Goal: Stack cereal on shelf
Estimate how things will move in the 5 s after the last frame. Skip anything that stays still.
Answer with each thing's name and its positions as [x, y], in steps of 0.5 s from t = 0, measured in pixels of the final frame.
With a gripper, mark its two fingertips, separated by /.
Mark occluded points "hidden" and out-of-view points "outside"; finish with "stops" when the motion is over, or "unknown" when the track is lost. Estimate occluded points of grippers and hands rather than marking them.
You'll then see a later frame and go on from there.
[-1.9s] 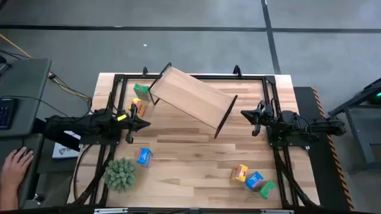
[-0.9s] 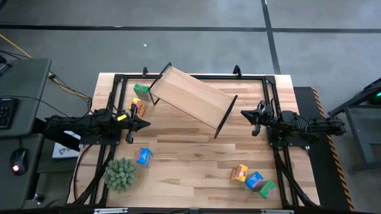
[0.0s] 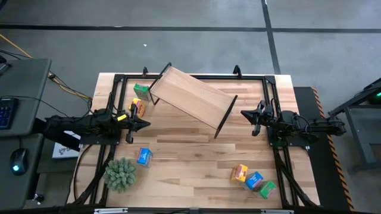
robot's right gripper: [241, 112]/[241, 112] [241, 112]/[241, 112] [241, 112]/[241, 112] [241, 112]/[241, 112] [241, 112]/[241, 112] [241, 112]/[241, 112] [241, 112]/[241, 112] [247, 104]/[247, 104] [258, 87]/[258, 87] [222, 132]/[222, 132] [250, 162]/[250, 162]

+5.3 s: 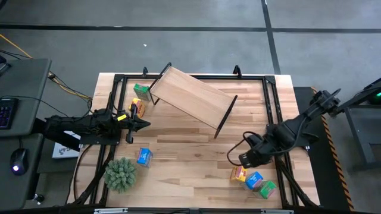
yellow cereal box: [239, 173] [239, 173] hidden hidden [227, 168] [223, 143] [218, 112] [215, 93] [221, 93] [228, 96] [226, 96]
robot's right gripper: [250, 166]/[256, 165] [241, 165]/[253, 166] [237, 169]/[248, 170] [237, 169]/[247, 171] [233, 165]/[239, 164] [205, 118]/[208, 115] [212, 89]/[216, 85] [215, 88]/[218, 84] [223, 88]/[225, 83] [232, 95]/[235, 90] [228, 95]/[231, 91]

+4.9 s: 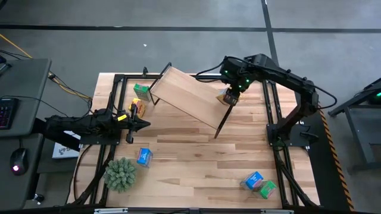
robot's left gripper: [150, 124]/[150, 124] [150, 124]/[150, 124] [150, 124]/[150, 124] [150, 124]/[150, 124] [150, 124]/[150, 124] [150, 124]/[150, 124] [137, 113]/[137, 113] [133, 91]/[132, 93] [122, 95]/[130, 97] [125, 97]/[134, 101] [126, 99]/[135, 102]
robot's right gripper: [229, 95]/[232, 91] [227, 95]/[231, 88] [222, 93]/[227, 86] [219, 86]/[225, 79] [230, 91]/[235, 84] [229, 121]/[229, 115] [223, 122]/[221, 116] stops

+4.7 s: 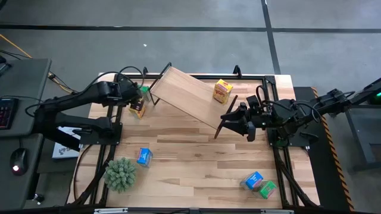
yellow cereal box: [137, 108] [137, 108] [137, 108] [137, 108] [137, 108] [137, 108] [133, 110] [143, 106] [190, 104] [201, 104] [209, 105]
robot's left gripper: [125, 98]/[135, 101] [126, 99]/[135, 102] [125, 99]/[137, 104] [128, 101]/[139, 105] [130, 106]/[142, 110] [132, 107]/[141, 110] [129, 110]/[134, 112] [139, 108]/[141, 109] [185, 104]/[186, 109] [200, 105]/[200, 111] [204, 104]/[205, 110]
robot's right gripper: [222, 124]/[221, 118] [222, 124]/[221, 118] [222, 124]/[221, 118] [222, 124]/[221, 118] [221, 123]/[221, 117] [221, 123]/[221, 117] [221, 122]/[221, 116] [221, 122]/[221, 116] [223, 118]/[221, 112] [225, 116]/[223, 108] [225, 116]/[223, 108]

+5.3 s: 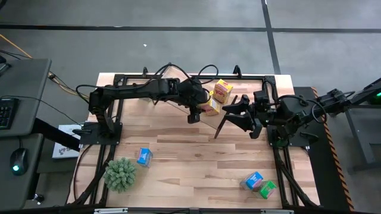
robot's left gripper: [204, 103]/[205, 111] [206, 99]/[207, 109] [201, 88]/[203, 99] [192, 105]/[193, 110] [205, 121]/[205, 121] [206, 110]/[206, 110] [208, 108]/[208, 108] [209, 108]/[209, 108] [215, 112]/[215, 112] [197, 102]/[197, 102] [204, 104]/[204, 104]

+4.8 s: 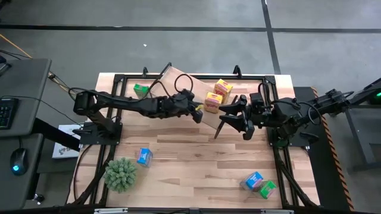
robot's left gripper: [203, 104]/[203, 104] [205, 96]/[205, 96] [176, 70]/[176, 70] [158, 67]/[158, 67] [160, 68]/[160, 68] [160, 68]/[160, 68] [152, 68]/[152, 68] [144, 75]/[145, 76] [146, 76]/[149, 80] [133, 85]/[139, 94] [139, 81]/[139, 92]
robot's right gripper: [220, 116]/[219, 108] [220, 116]/[219, 108] [205, 122]/[206, 120] [208, 114]/[208, 114] [208, 107]/[208, 107] [209, 102]/[209, 102] [203, 112]/[203, 112] [233, 118]/[233, 118] [233, 122]/[236, 120] [229, 125]/[233, 123] [229, 125]/[233, 122]

